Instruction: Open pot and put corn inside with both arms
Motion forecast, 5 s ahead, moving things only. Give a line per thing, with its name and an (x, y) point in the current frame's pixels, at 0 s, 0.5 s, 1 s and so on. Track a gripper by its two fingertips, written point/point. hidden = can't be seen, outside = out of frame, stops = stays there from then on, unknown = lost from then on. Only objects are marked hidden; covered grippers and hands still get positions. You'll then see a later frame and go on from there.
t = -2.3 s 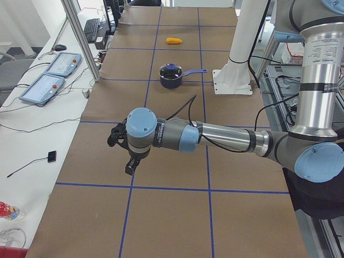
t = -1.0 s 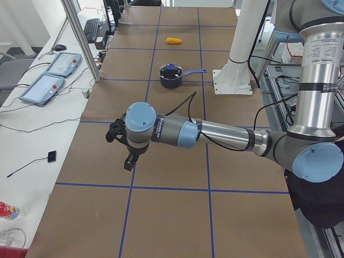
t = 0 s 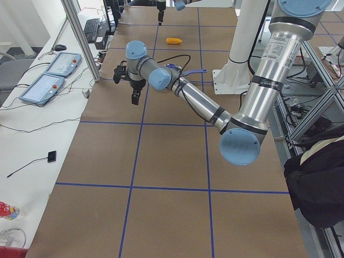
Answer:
robot's left gripper: (136, 105)/(140, 92) (145, 89)/(147, 76) (155, 75)/(156, 63) (165, 68)/(165, 57) (169, 65)/(169, 56) (169, 67)/(168, 58) (167, 68)/(167, 60) (166, 70)/(166, 62) (168, 72)/(168, 64) stops
robot's right gripper: (160, 24)/(161, 21) (163, 33)/(163, 28) (167, 37)/(166, 32) (170, 40)/(170, 34) (172, 40)/(172, 34) (173, 41)/(172, 36) (173, 42)/(173, 37) (173, 42)/(173, 39) (173, 41)/(172, 38) (171, 38)/(170, 36) (168, 37)/(168, 35)

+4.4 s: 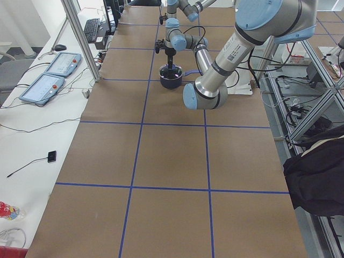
glass lid with blue knob: (171, 70) (171, 70) (170, 74) (166, 84) (163, 94) (160, 117) (158, 137) (160, 147) (161, 151) stops
yellow corn cob: hidden hidden (169, 38) (168, 39) (167, 41) (171, 47) (174, 54) (174, 58) (174, 60) stops
robot's left gripper: (170, 72)/(170, 64) (170, 71)/(170, 66) (168, 69)/(169, 63) (164, 77)/(166, 70) (161, 94)/(164, 87) (156, 116)/(160, 109) (154, 140)/(159, 132) (157, 150)/(162, 142) stops
robot's right gripper: (171, 39)/(171, 36) (169, 37)/(169, 35) (165, 35)/(165, 33) (163, 35)/(163, 32) (165, 41)/(166, 39) (168, 48)/(170, 46) (172, 55)/(174, 53) (173, 60)/(174, 57) stops

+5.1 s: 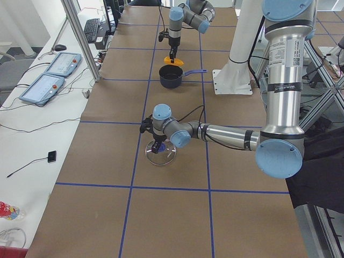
yellow corn cob: (174, 61) (173, 67) (172, 73) (171, 76) stops
robot's left gripper: (156, 152)/(162, 142) (157, 150)/(164, 138) (158, 148)/(165, 136) (157, 147)/(164, 135) (153, 150)/(161, 137) (146, 165)/(157, 152) (143, 175)/(154, 161) (141, 178)/(152, 162) (142, 180)/(152, 163) (148, 186)/(158, 168) (147, 184)/(157, 166)
robot's right gripper: (172, 63)/(173, 60) (170, 66)/(171, 63) (169, 68)/(171, 65) (169, 69)/(172, 62) (159, 58)/(161, 52) (146, 35)/(147, 29) (145, 18)/(146, 13) (152, 8)/(151, 3) (161, 4)/outside (166, 5)/(165, 0) (165, 4)/outside

